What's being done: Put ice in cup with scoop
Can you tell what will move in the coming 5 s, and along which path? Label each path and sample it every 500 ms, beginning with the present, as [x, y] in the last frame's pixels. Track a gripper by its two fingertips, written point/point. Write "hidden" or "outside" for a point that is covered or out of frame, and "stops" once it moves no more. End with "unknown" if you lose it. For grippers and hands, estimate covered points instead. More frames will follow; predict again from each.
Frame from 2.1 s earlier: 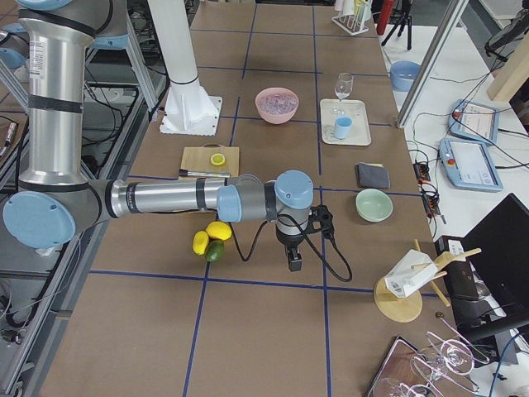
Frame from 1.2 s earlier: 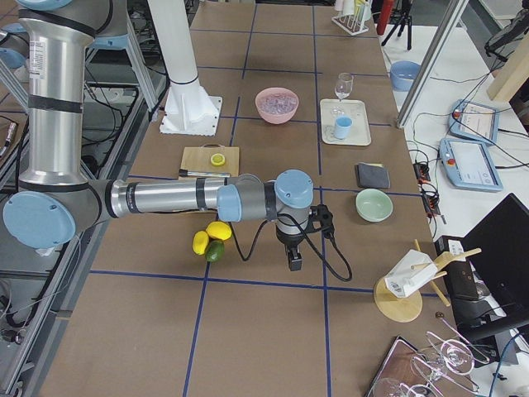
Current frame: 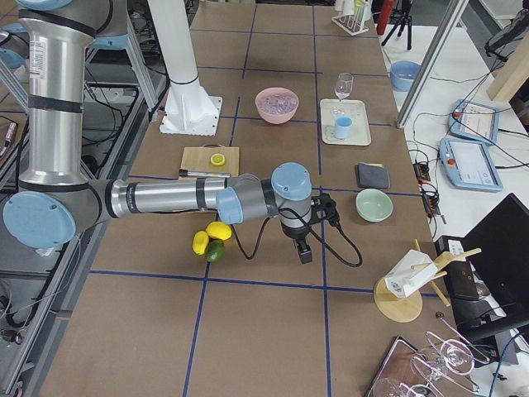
robot's left gripper: outside/[309, 4] outside/[317, 4] [328, 5]/[318, 11] [320, 33]/[306, 36] [308, 56]/[293, 56] [297, 80]/[281, 80] [283, 97]/[267, 96] [282, 103]/[265, 103] stops
robot's right gripper: [294, 233]/[304, 260] [303, 232]/[311, 258] [307, 226]/[314, 251] [306, 220]/[313, 244] [307, 204]/[313, 227] [302, 179]/[305, 202] [297, 170]/[300, 192] [290, 163]/[290, 184] [273, 165]/[272, 184] [259, 172]/[257, 189] [253, 180]/[252, 195]

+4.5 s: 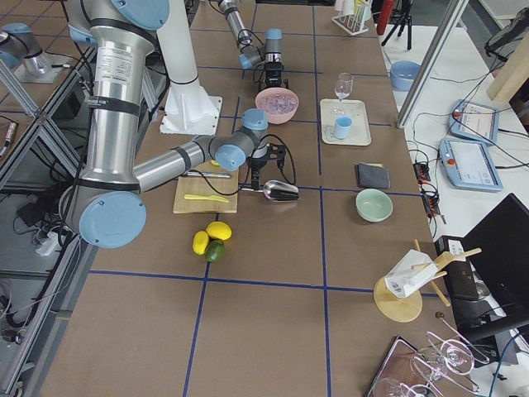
metal scoop: [275, 191] [275, 191] [275, 191] [277, 183] [280, 172] [283, 161] [285, 150] [279, 127] [274, 105] [271, 103] [268, 100]
robot's right gripper: [258, 172]/[256, 190] [253, 180]/[252, 195] [250, 183]/[249, 195] [249, 188]/[249, 193] [253, 178]/[252, 182] [260, 170]/[263, 173] [266, 159]/[270, 161] [262, 131]/[266, 133] [254, 113]/[259, 114] [254, 102]/[258, 103] [252, 99]/[257, 100]

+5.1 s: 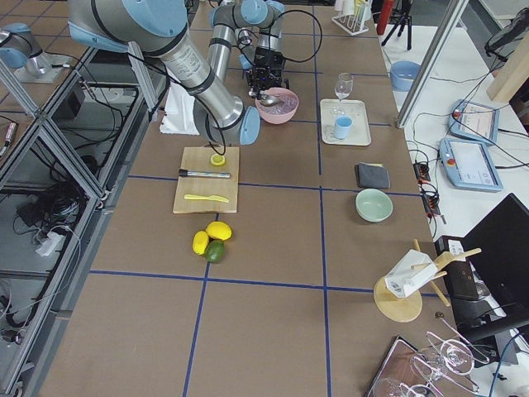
metal scoop: [268, 100] [263, 102] [261, 103] [263, 104] [266, 104] [269, 104] [272, 104] [276, 104] [279, 101] [282, 98] [285, 95]
robot's right gripper: [252, 99]/[256, 100] [248, 102]/[252, 103] [247, 103]/[252, 104] [251, 106]/[255, 107] [253, 108]/[258, 108] [256, 109]/[260, 110] [257, 113]/[261, 114] [258, 117]/[262, 118] [258, 120]/[261, 120] [259, 116]/[263, 117] [267, 112]/[271, 113]

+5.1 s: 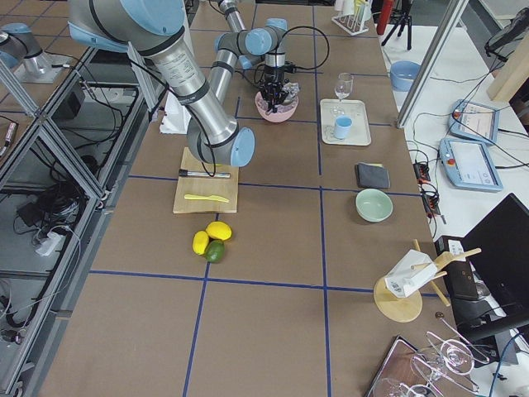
metal scoop: [285, 94] [306, 101] [327, 107] [337, 111] [338, 113] [338, 115] [338, 115] [338, 115] [338, 115] [343, 113] [349, 111]
robot's right gripper: [269, 112]/[273, 113] [291, 112]/[295, 114] [315, 117]/[320, 118] [321, 125]/[326, 127] [321, 125]/[326, 127] [321, 120]/[325, 122] [321, 119]/[325, 121] [321, 119]/[326, 121] [321, 119]/[326, 121] [322, 117]/[327, 118] [329, 112]/[333, 115]

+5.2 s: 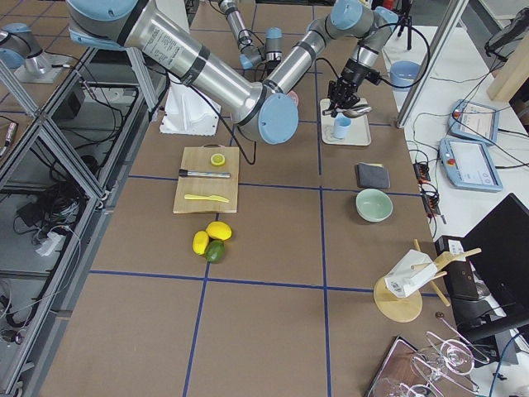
metal scoop: [352, 110] [325, 136] [300, 161] [290, 174] [280, 186] [276, 191] stops
robot's right gripper: [328, 115]/[331, 118] [294, 141]/[297, 145] [268, 164]/[269, 168] [255, 182]/[255, 186] [248, 192]/[248, 196] [245, 190]/[244, 194] [244, 190]/[244, 194] [246, 189]/[245, 193] [246, 186]/[245, 195] [262, 173]/[260, 189] [288, 166]/[291, 185]

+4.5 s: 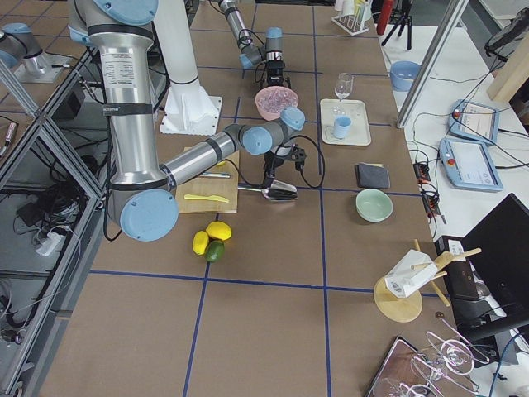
robot's left gripper: [284, 101]/[267, 102] [287, 99]/[270, 100] [295, 91]/[278, 93] [310, 73]/[295, 76] [325, 38]/[313, 43] [328, 7]/[321, 13] outside/[320, 1] outside outside stops
robot's right gripper: [264, 171]/[262, 188] [290, 167]/[293, 186] [294, 199]/[303, 220] [268, 238]/[275, 266] [271, 247]/[275, 277] [277, 247]/[282, 277] [280, 245]/[285, 275] [278, 246]/[283, 276] [277, 247]/[282, 277] stops

